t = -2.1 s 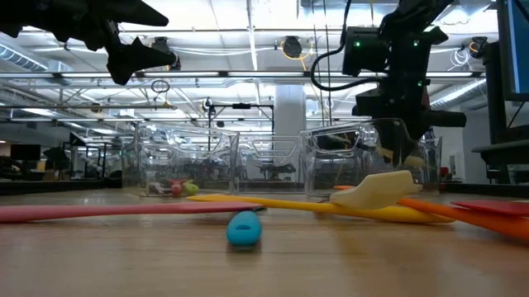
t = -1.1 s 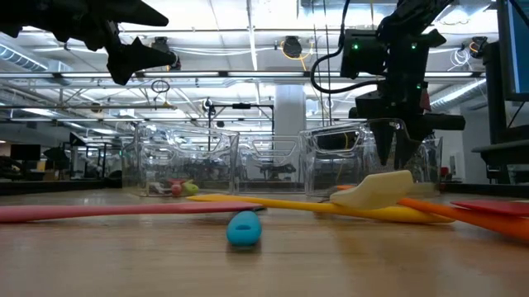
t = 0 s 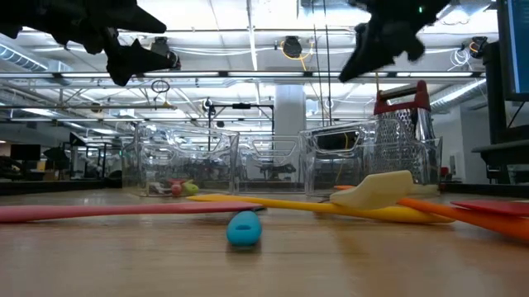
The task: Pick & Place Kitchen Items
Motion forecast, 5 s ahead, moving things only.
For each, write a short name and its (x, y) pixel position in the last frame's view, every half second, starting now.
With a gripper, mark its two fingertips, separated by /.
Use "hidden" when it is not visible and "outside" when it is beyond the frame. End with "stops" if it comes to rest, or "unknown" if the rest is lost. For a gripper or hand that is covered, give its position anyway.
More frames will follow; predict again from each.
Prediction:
robot's left gripper: (175, 64)/(167, 30) (176, 63)/(166, 32) (168, 76)/(153, 47) (147, 72)/(123, 44) (128, 76)/(96, 46) (126, 86)/(95, 56) stops
robot's right gripper: (343, 89)/(342, 87) (324, 15)/(324, 16) outside outside (350, 46)/(350, 46) (351, 70)/(368, 87) (358, 108)/(387, 131) (317, 58)/(343, 91) (303, 61)/(328, 92) (304, 60)/(327, 92) (288, 68)/(311, 97)

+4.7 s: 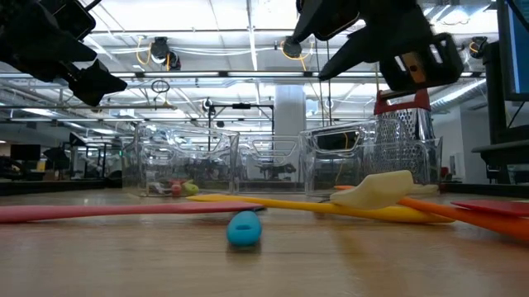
knife with cream handle: (370, 192) (370, 192) (370, 192) (370, 192) (370, 192) (370, 192) (370, 192) (370, 192) (363, 192) (373, 193) (385, 203)
robot's right gripper: (298, 63)/(321, 94) (297, 63)/(323, 93) (329, 106)/(363, 130) (336, 127)/(373, 149) (330, 128)/(365, 150) (331, 164)/(378, 190) (319, 159)/(390, 197) (324, 170)/(398, 209) (307, 209)/(384, 248) (300, 209)/(370, 244) (346, 233)/(369, 243)

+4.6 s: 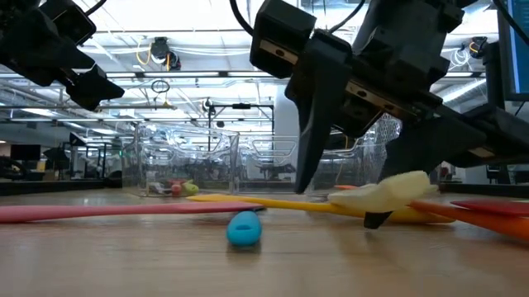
knife with cream handle: (376, 194) (387, 205) (392, 106) (335, 7) (354, 27) (361, 48) (352, 57) (371, 98) (378, 139) (376, 147) (372, 147)
robot's left gripper: (123, 93)/(92, 65) (123, 93)/(92, 65) (123, 93)/(92, 65) (124, 91)/(94, 62) (131, 96)/(112, 68) (133, 98)/(118, 71) stops
robot's right gripper: (303, 211)/(368, 243) (349, 235)/(367, 242) (345, 160)/(363, 171) (316, 25)/(324, 37) (354, 41)/(358, 46) (378, 72)/(379, 72) (377, 80)/(374, 77) (391, 104)/(385, 102) (409, 144)/(403, 141) (399, 160)/(392, 157) (389, 164)/(382, 161)

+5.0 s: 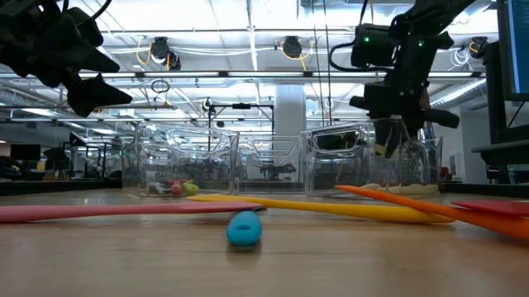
knife with cream handle: (372, 147) (376, 187) (371, 188) stops
robot's left gripper: (132, 100)/(119, 70) (132, 100)/(119, 70) (132, 100)/(119, 70) (133, 98)/(118, 70) (134, 96)/(119, 67) (140, 79)/(125, 46) stops
robot's right gripper: (389, 164)/(382, 161) (396, 180)/(386, 175) (370, 158)/(363, 153) (367, 118)/(364, 114) (370, 96)/(370, 96) (400, 60)/(399, 61) (483, 12)/(483, 12) outside outside outside outside

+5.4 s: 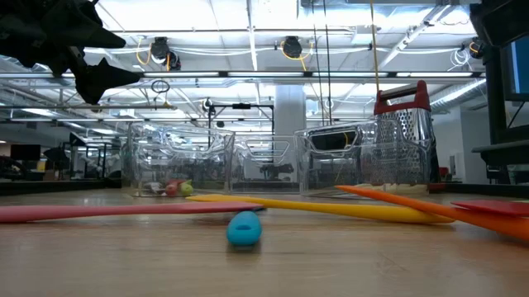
robot's left gripper: (140, 78)/(125, 44) (140, 78)/(125, 44) (140, 78)/(125, 44) (141, 77)/(125, 45) (141, 77)/(125, 45) (143, 80)/(133, 51) stops

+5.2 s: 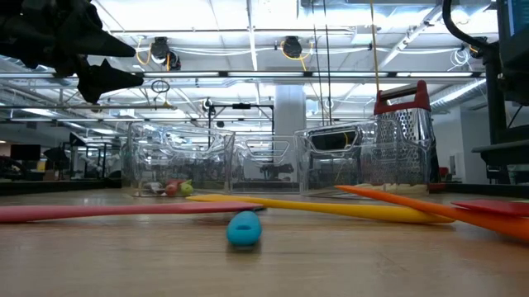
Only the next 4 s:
green silicone spoon: hidden hidden hidden hidden hidden hidden (508, 156) (476, 94) (430, 35)
robot's left gripper: (144, 81)/(135, 53) (144, 81)/(136, 53) (145, 81)/(137, 54) (145, 81)/(137, 54) (145, 81)/(137, 54) (145, 81)/(137, 54) (144, 81)/(137, 54) (145, 81)/(137, 54) (147, 71)/(140, 40)
robot's right gripper: outside outside outside outside outside outside outside outside (446, 9)/(452, 19)

